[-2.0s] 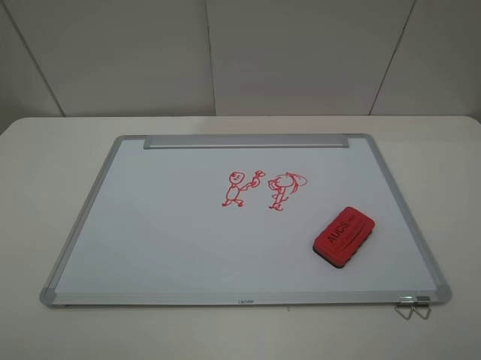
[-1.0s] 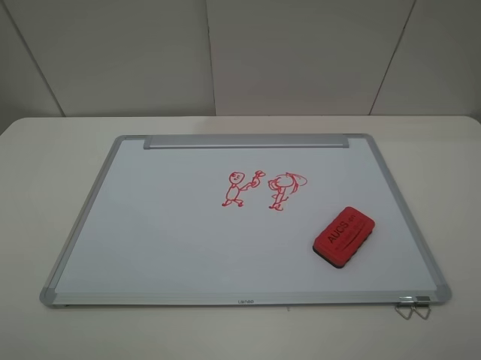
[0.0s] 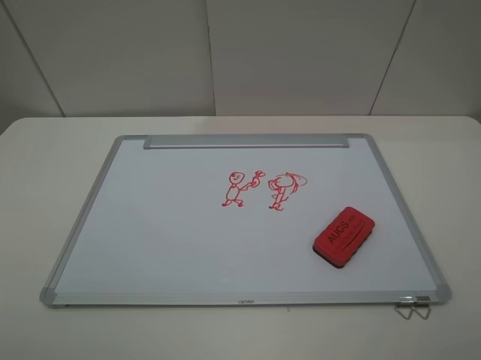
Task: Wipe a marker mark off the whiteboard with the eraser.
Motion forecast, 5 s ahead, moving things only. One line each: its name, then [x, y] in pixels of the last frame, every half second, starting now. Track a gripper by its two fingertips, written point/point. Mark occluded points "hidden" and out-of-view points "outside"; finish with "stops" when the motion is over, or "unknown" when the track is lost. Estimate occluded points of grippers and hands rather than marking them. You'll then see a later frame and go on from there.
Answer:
red whiteboard eraser: [344, 237] [344, 237] [344, 237] [344, 237] [344, 237] [344, 237] [344, 237] [344, 234] [341, 219] [309, 185] [263, 174]
black robot gripper: outside outside [410, 204]/[479, 219] [347, 201]/[403, 226] [323, 208]/[374, 238] [322, 215]/[368, 243] [325, 220]/[366, 244] [326, 222]/[364, 242] [323, 213]/[361, 223] [292, 185]/[326, 180] [246, 178]/[276, 166]

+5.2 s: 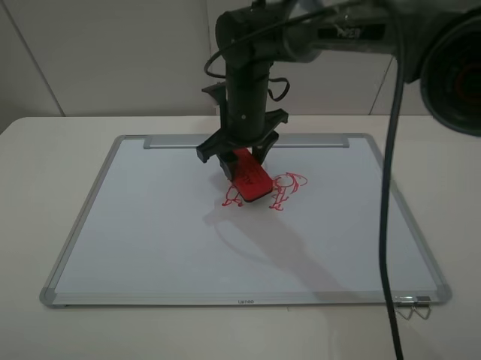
red whiteboard eraser: [247, 174] [226, 195] [224, 190] [236, 170] [248, 161] [251, 160] [237, 171] [216, 188] [192, 206] [209, 204] [237, 185]
black robot gripper: [230, 179]/[259, 166] [209, 200]/[238, 185] [208, 196]/[236, 180] [221, 176]/[247, 162] [233, 167]/[258, 153] [236, 166]/[262, 153] [223, 178]/[249, 163] [202, 195]/[228, 179] [177, 214]/[206, 197] [194, 211]/[222, 195] [222, 190]/[249, 176]

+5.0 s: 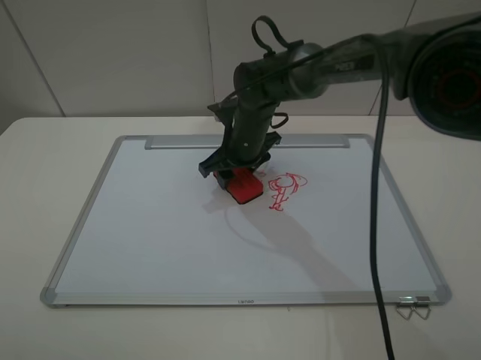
red whiteboard eraser: [239, 183] [247, 175] [254, 167] [249, 172] [216, 198] [211, 203] [254, 169] [273, 153] [267, 159] [245, 169] [223, 180]
black robot gripper: [224, 188]/[251, 174] [231, 180]/[258, 166] [238, 173]/[265, 159] [232, 178]/[259, 163] [199, 206]/[227, 189] [193, 211]/[223, 194] [236, 173]/[268, 163] [255, 154]/[286, 146] [250, 161]/[280, 152] [228, 171]/[258, 161] [205, 182]/[235, 170]

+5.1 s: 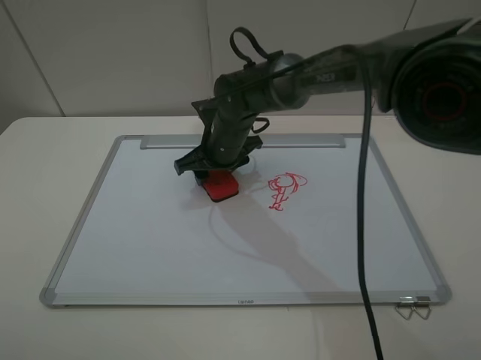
red whiteboard eraser: [217, 182] [216, 178] [246, 187] [346, 210] [392, 236] [395, 248] [393, 253] [392, 252] [390, 251] stops
black robot gripper: [199, 184]/[230, 173] [197, 182]/[229, 169] [225, 192]/[261, 179] [321, 210]/[363, 203] [366, 230]/[412, 229] [369, 241]/[416, 241] [370, 242]/[417, 241] [393, 215]/[439, 214] [415, 187]/[461, 188] [434, 164]/[479, 164] outside

